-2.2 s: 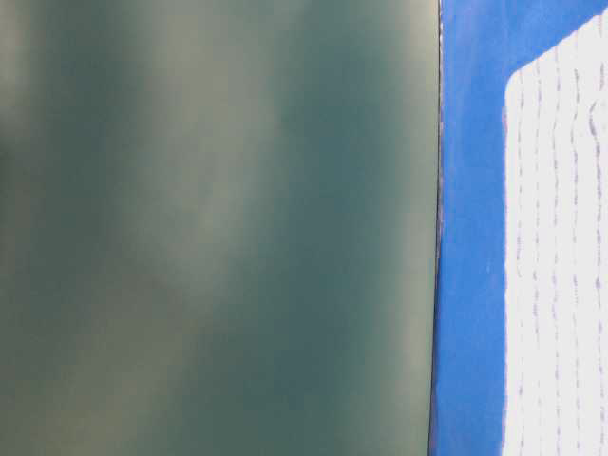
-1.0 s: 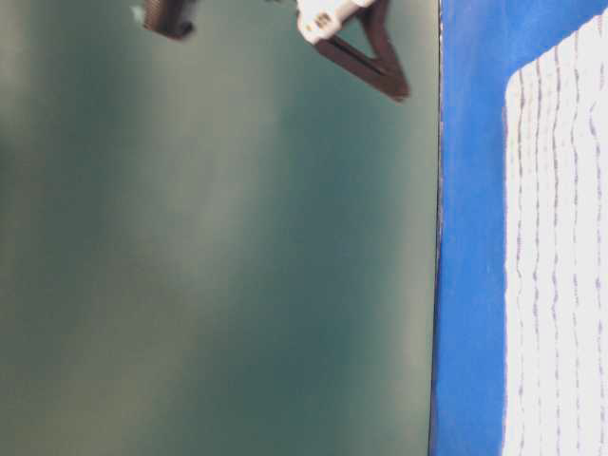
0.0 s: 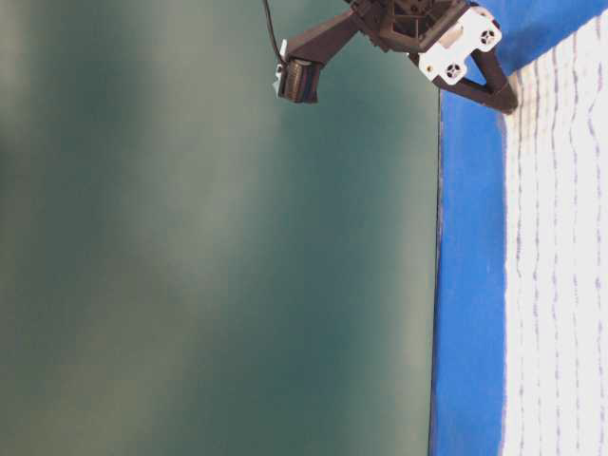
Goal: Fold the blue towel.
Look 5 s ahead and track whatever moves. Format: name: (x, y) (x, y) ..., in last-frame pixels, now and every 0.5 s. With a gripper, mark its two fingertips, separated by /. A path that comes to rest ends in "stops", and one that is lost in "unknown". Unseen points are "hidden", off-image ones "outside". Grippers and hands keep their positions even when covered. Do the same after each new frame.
white towel with blue stripes: (565, 261) (559, 261) (547, 260) (537, 254) (560, 243) (575, 244) (591, 246) (600, 247) (600, 247) (600, 247) (593, 235)
right gripper: (513, 108)/(509, 109) (484, 112)/(480, 113) (461, 104)/(457, 105) (462, 71)/(458, 73) (516, 23)/(510, 26) (534, 26)/(525, 30) (553, 30)/(540, 34) (577, 35)/(565, 40) (606, 45)/(604, 46) (606, 48)/(606, 49) (560, 58)/(558, 60)

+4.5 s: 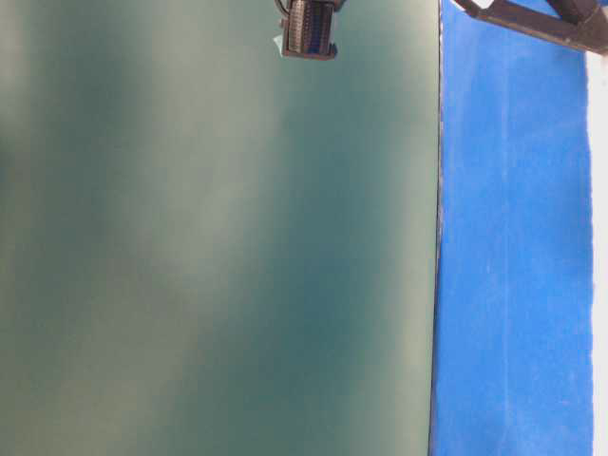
white towel with blue stripes: (600, 247) (593, 235) (561, 235) (493, 251) (428, 265) (454, 226) (480, 187) (495, 101) (505, 56) (530, 116) (543, 158)
right gripper: (606, 48)/(606, 48) (561, 58)/(558, 60) (496, 61)/(492, 63) (407, 51)/(403, 53) (321, 44)/(316, 45) (321, 101)/(317, 103) (321, 158)/(317, 160) (332, 142)/(328, 144) (360, 114)/(356, 116) (397, 168)/(394, 170) (414, 202)/(411, 203)
left gripper: outside outside outside outside outside outside (388, 142)/(378, 140) (410, 50)/(401, 49) (472, 0)/(461, 0) (569, 119)/(565, 120) (606, 204)/(606, 206)

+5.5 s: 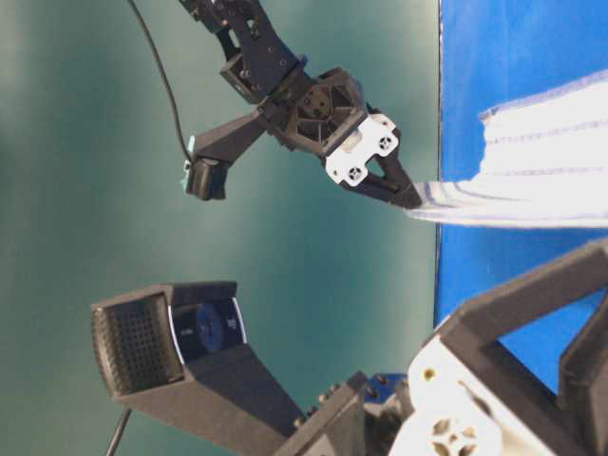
white towel with blue stripes: (546, 166) (549, 176) (551, 185) (553, 192) (553, 192) (553, 192) (553, 192) (552, 192) (548, 196) (541, 199) (523, 199)
right gripper: (419, 203)/(415, 205) (408, 174)/(401, 178) (353, 81)/(347, 84) (310, 7)/(304, 9) outside (369, 48)/(361, 50) (457, 105)/(450, 108) (496, 127)/(491, 129) (489, 133)/(485, 135) (471, 138)/(467, 140) (436, 138)/(432, 140)
left gripper: (606, 233)/(606, 234) (606, 271)/(578, 271) (436, 337)/(416, 333) (300, 397)/(289, 389) (313, 408)/(304, 391) (348, 308)/(337, 303) (454, 248)/(445, 242) (500, 233)/(493, 230) (495, 235)/(491, 233) (483, 240)/(479, 238) (446, 243)/(441, 241)

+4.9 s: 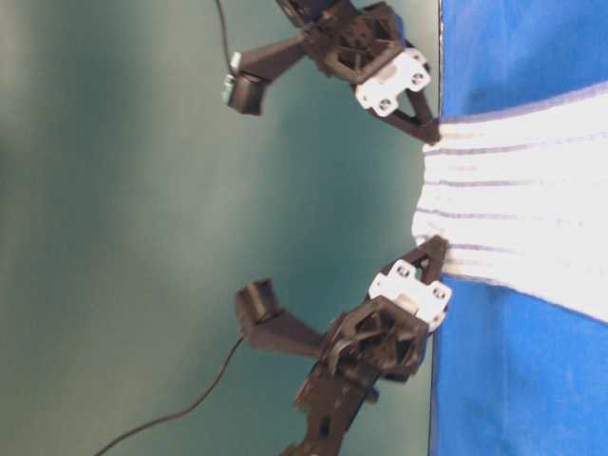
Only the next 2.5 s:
white towel with blue stripes: (524, 199) (516, 198) (552, 193) (580, 202) (585, 205) (585, 205)
right gripper: (438, 140)/(434, 142) (429, 131)/(425, 133) (511, 94)/(505, 97) (591, 80)/(590, 83) (606, 80)/(606, 97) (606, 59)/(593, 90)
left gripper: (445, 240)/(440, 238) (451, 255)/(446, 253) (551, 290)/(542, 286) (600, 306)/(598, 304) (606, 346)/(606, 318) (606, 371)/(599, 344)

